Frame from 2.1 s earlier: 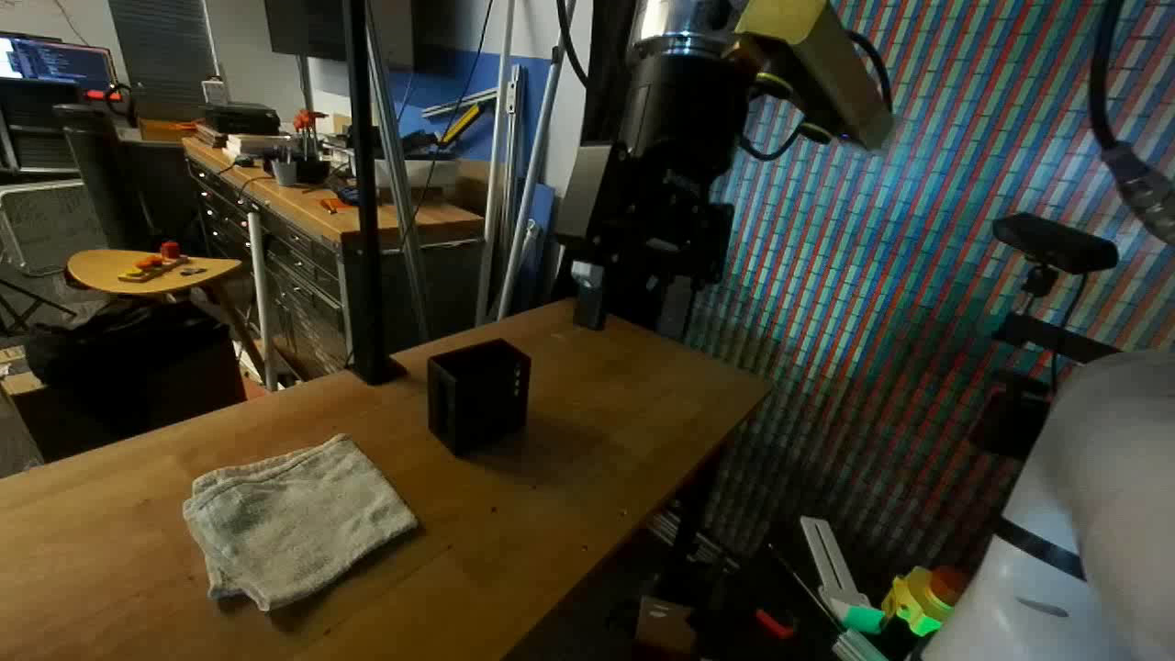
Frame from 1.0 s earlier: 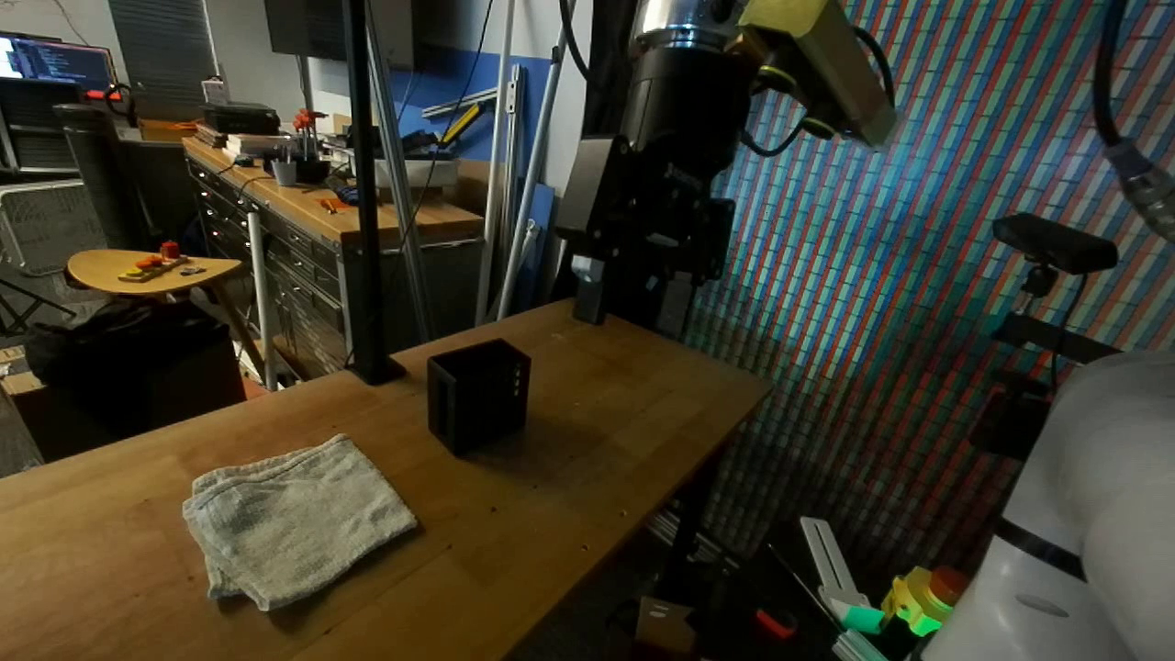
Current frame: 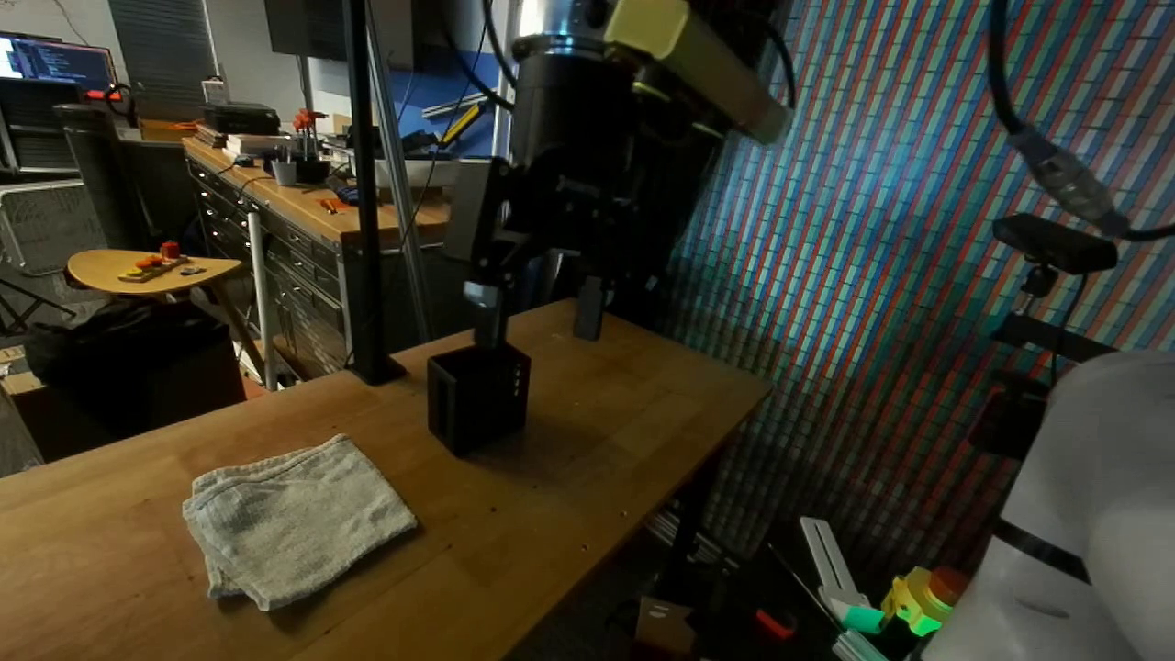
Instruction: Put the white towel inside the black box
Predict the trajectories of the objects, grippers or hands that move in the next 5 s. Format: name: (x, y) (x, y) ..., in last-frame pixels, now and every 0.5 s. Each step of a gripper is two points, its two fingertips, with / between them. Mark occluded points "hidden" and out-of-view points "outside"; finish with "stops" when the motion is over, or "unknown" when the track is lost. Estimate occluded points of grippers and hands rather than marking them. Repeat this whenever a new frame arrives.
white towel: (296, 520) (296, 520) (296, 520) (296, 520) (296, 520) (296, 520) (296, 520) (296, 520) (296, 517) (299, 501) (302, 474)
gripper: (586, 336)/(499, 345) (435, 323)/(335, 350) (352, 282)/(274, 315) (330, 283)/(273, 317) (314, 326)/(267, 364) (319, 362)/(277, 399) (334, 389)/(297, 426) (335, 432)/(299, 472) (336, 453)/(301, 493) (322, 461)/(306, 480) (310, 459)/(310, 460)

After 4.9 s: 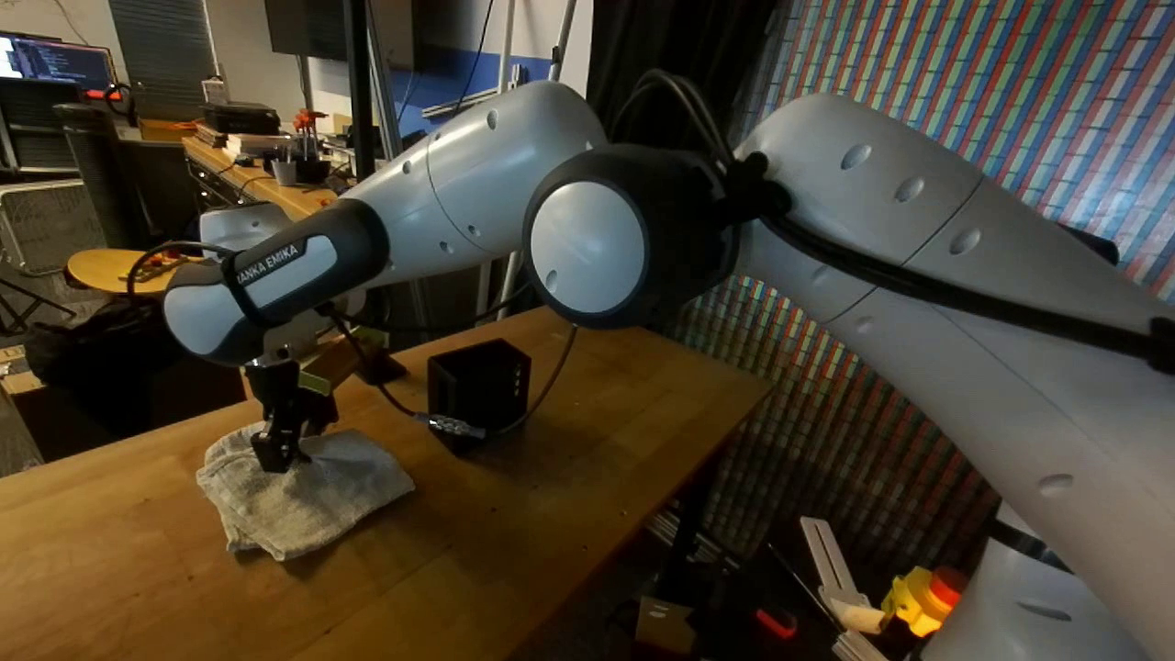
white towel: (301, 488) (306, 433) (313, 339) (386, 300) (456, 303) (480, 318) (478, 333) (474, 366) (476, 382) stops
gripper: (315, 462)/(310, 468) (297, 416)/(297, 416) (301, 308)/(301, 308) (375, 265)/(375, 265) (457, 277)/(457, 277) (490, 284)/(490, 284) (484, 304)/(484, 304) (462, 350)/(462, 350) (469, 388)/(469, 388) (466, 387)/(466, 387) (470, 378)/(470, 378)

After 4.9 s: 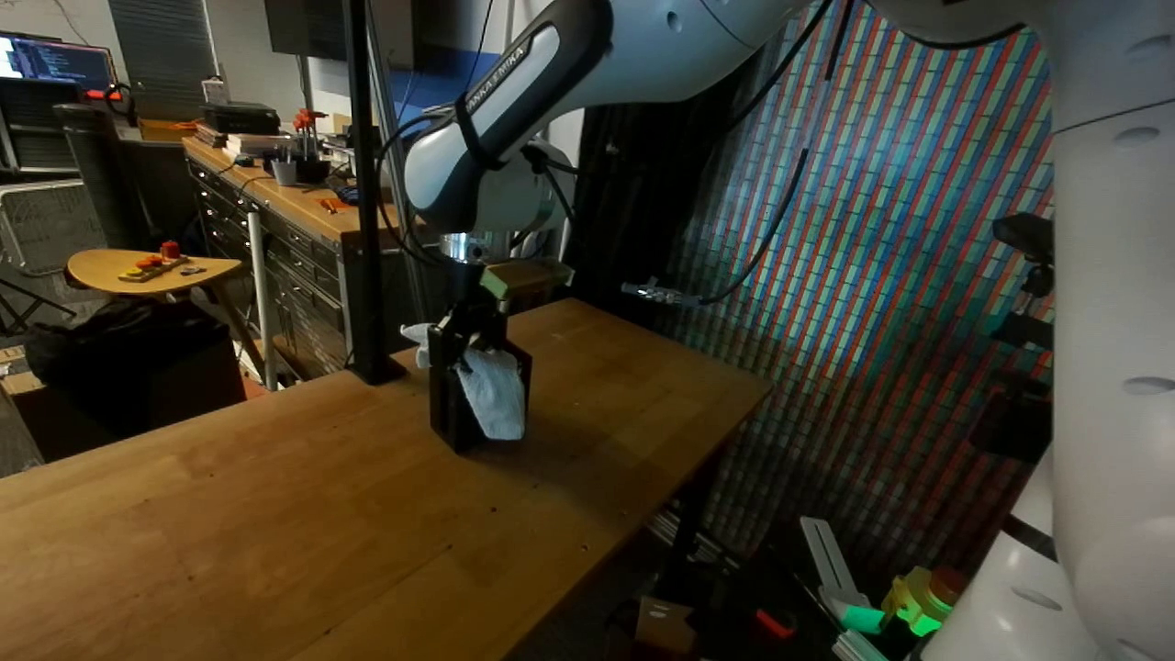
gripper: (468, 380)/(468, 380) (474, 369)/(474, 369) (470, 361)/(470, 361) (459, 376)/(459, 376) (454, 382)/(454, 382) (473, 372)/(454, 380) (454, 342)/(412, 359) (401, 341)/(369, 356) (396, 358)/(394, 359) (435, 361)/(434, 361) (461, 355)/(461, 355)

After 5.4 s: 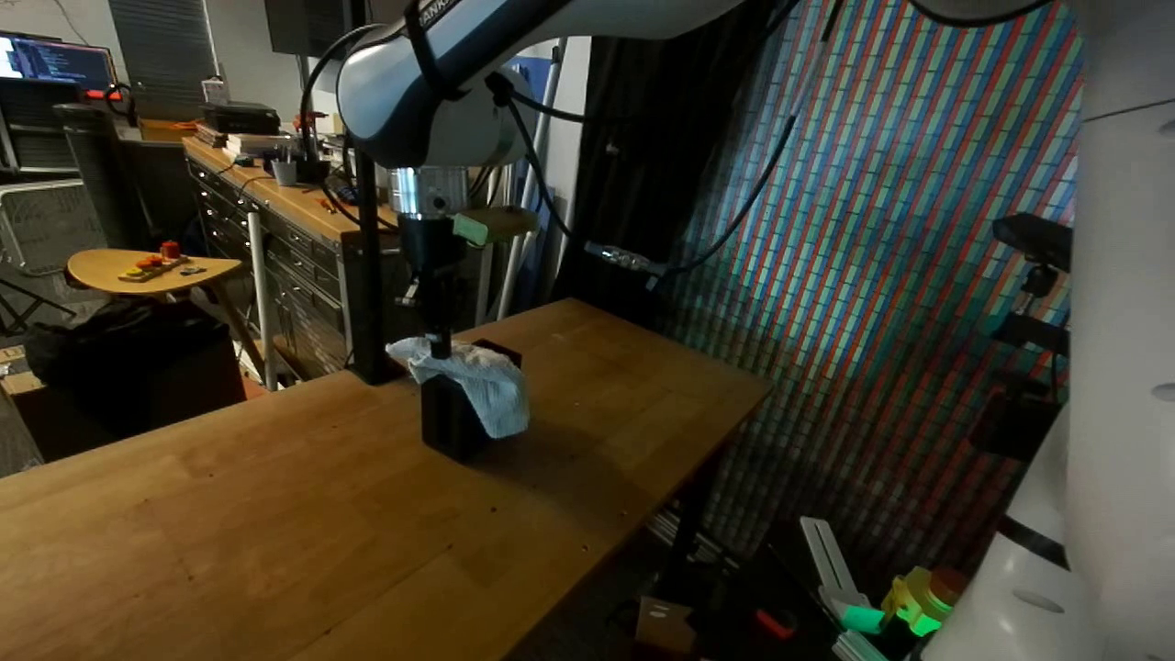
white towel: (474, 378) (474, 380) (491, 377) (497, 373) (496, 369) (472, 386) (460, 401) stops
gripper: (445, 357)/(444, 357) (459, 363)/(459, 363) (483, 362)/(483, 362) (483, 361)/(482, 361) (478, 364)/(478, 364) (462, 406)/(462, 406) (447, 442)/(447, 442) (461, 412)/(461, 412) (457, 340)/(457, 340) (475, 336)/(475, 336) (464, 328)/(463, 328)

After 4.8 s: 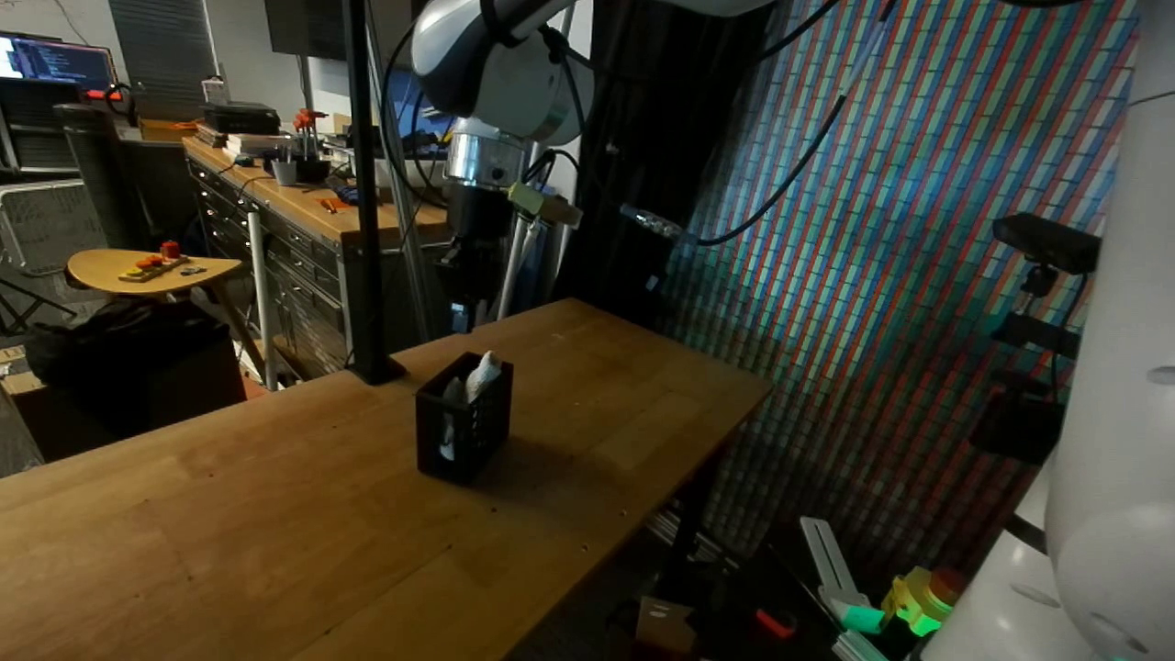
white towel: (466, 400) (466, 400) (466, 400) (466, 402) (459, 409) (447, 419) (440, 428) (444, 436) (448, 444) stops
black box: (464, 419) (464, 419) (464, 419) (464, 419) (458, 421) (446, 427) (439, 433) (445, 441) stops
gripper: (466, 333)/(466, 333) (478, 330)/(478, 330) (494, 343)/(494, 343) (499, 362)/(499, 363) (488, 385)/(487, 386) (462, 401)/(462, 401) (467, 407)/(467, 407) (467, 431)/(467, 432) (480, 428)/(480, 428) (476, 378)/(476, 378) (463, 370)/(463, 370)

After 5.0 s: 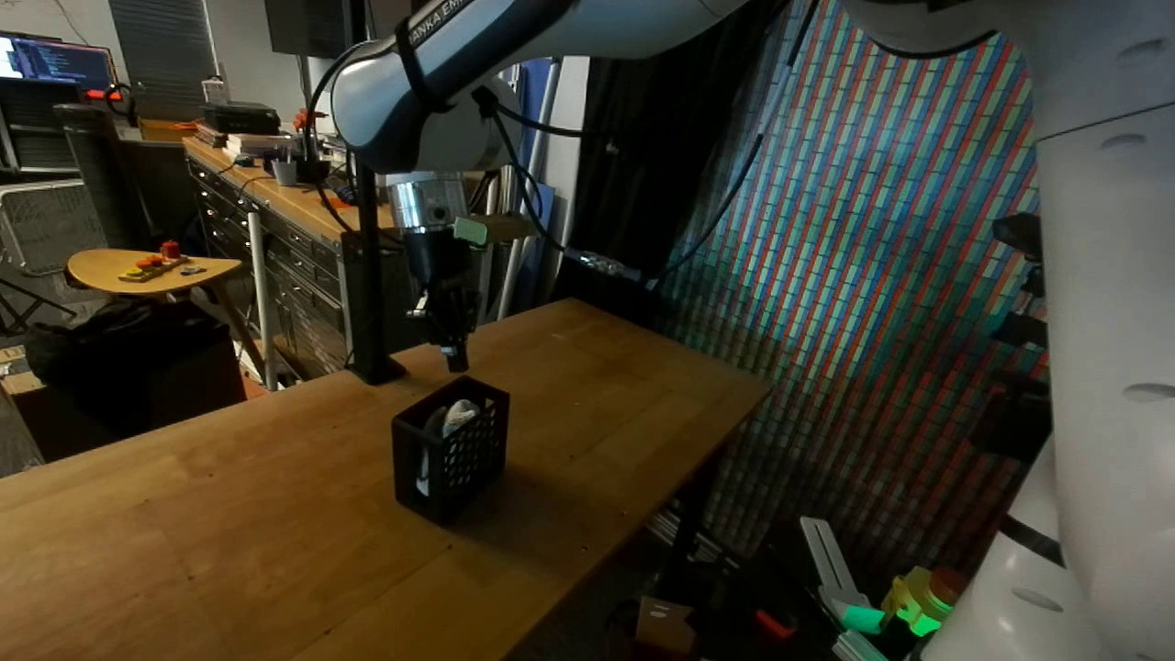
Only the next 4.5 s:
white towel: (448, 444) (448, 444) (448, 444) (448, 445) (448, 446) (446, 449) (439, 457) (433, 465) (433, 469) (445, 470)
gripper: (463, 370)/(463, 370) (445, 379)/(444, 379) (448, 387)/(447, 387) (457, 387)/(457, 387) (458, 395)/(457, 396) (464, 414)/(463, 415) (446, 455)/(445, 455) (431, 470)/(431, 471) (428, 467)/(428, 467) (465, 436)/(465, 437)

